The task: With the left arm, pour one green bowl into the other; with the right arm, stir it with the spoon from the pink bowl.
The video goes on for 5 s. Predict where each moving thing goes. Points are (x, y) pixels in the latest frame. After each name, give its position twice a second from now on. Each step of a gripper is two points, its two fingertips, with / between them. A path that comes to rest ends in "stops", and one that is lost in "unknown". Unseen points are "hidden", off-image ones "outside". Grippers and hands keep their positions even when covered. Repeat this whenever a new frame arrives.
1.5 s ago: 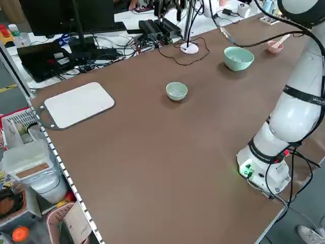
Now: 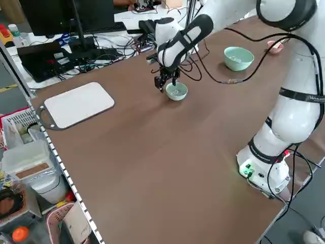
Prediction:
small green bowl: (177, 91) (177, 91) (177, 84) (178, 76) (181, 68) (194, 55) (208, 42) (218, 38) (225, 41) (226, 39) (226, 36)
left gripper: (161, 92)/(174, 85) (165, 97)/(174, 91) (167, 89)/(173, 85) (168, 81)/(172, 79) (173, 72)/(175, 71) (189, 58)/(190, 56) (205, 43)/(206, 41) (217, 39)/(218, 37) (227, 42)/(228, 39) (229, 41)/(230, 39) (230, 40)/(230, 37)

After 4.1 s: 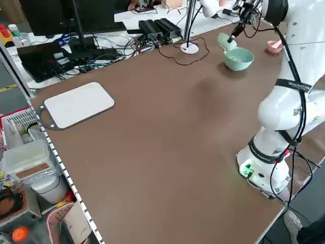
small green bowl: (227, 42) (226, 38) (225, 35) (230, 34) (234, 33) (234, 34) (235, 34) (233, 35) (227, 35) (222, 35) (207, 39)
pale wooden spoon: (280, 41) (280, 41) (280, 41) (280, 41) (280, 41) hidden hidden hidden hidden (267, 18) (262, 18)
left gripper: (229, 42)/(230, 40) (229, 41)/(230, 38) (230, 40)/(230, 37) (233, 40)/(233, 38) (236, 41)/(236, 39) (236, 41)/(237, 39) (236, 42)/(237, 40) (235, 42)/(236, 40) (231, 40)/(231, 38) (227, 39)/(227, 36) (210, 41)/(211, 38)
right gripper: (286, 34)/(289, 36) (286, 34)/(289, 36) (286, 34)/(289, 36) (286, 34)/(289, 36) (286, 34)/(289, 36) (287, 29)/(290, 31) (288, 24)/(291, 26) (286, 19)/(289, 21) (279, 14)/(282, 16) (272, 9)/(275, 11) (266, 6)/(269, 7)

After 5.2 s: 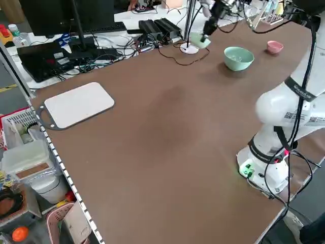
small green bowl: (200, 41) (191, 55) (183, 70) (177, 82) (176, 85) (176, 87) stops
pale wooden spoon: (259, 17) (254, 29) (249, 40) (245, 49) (243, 48) (242, 47) (241, 46) (239, 46) (239, 47) (243, 45) (247, 38)
left gripper: (202, 42)/(203, 39) (192, 57)/(193, 55) (182, 73)/(183, 70) (173, 83)/(174, 80) (169, 72)/(172, 66) (165, 61)/(170, 53) (162, 54)/(168, 45) outside outside outside outside
right gripper: (264, 5)/(267, 6) (259, 16)/(262, 17) (254, 27)/(257, 29) (250, 36)/(253, 37) (248, 35)/(251, 36) (246, 34)/(249, 35) (245, 34)/(248, 35) (244, 34)/(247, 35) (243, 34)/(246, 35) (246, 32)/(249, 33) (252, 25)/(255, 26)

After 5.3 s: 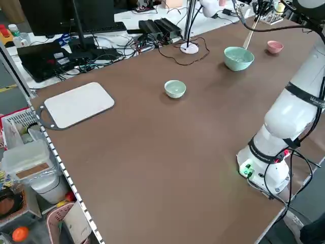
pale wooden spoon: (250, 35) (259, 29) (267, 24) (274, 21) (279, 24) (282, 27) (281, 30) (280, 34) (280, 36) stops
right gripper: (255, 20)/(258, 21) (263, 15)/(266, 16) (271, 10)/(274, 11) (278, 8)/(282, 9) (284, 11)/(287, 12) (288, 14)/(291, 16) (288, 18)/(291, 20) (288, 22)/(291, 24) (289, 24)/(292, 26) (290, 25)/(294, 27) (290, 27)/(293, 29)

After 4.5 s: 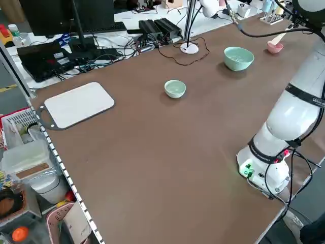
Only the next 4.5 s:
right gripper: (290, 25)/(294, 27) (290, 27)/(293, 29) (289, 28)/(292, 30) (289, 29)/(292, 32) (289, 32)/(292, 34) (289, 30)/(293, 34) (288, 29)/(293, 34) (289, 24)/(296, 29) (289, 19)/(298, 24) (289, 18)/(298, 23)

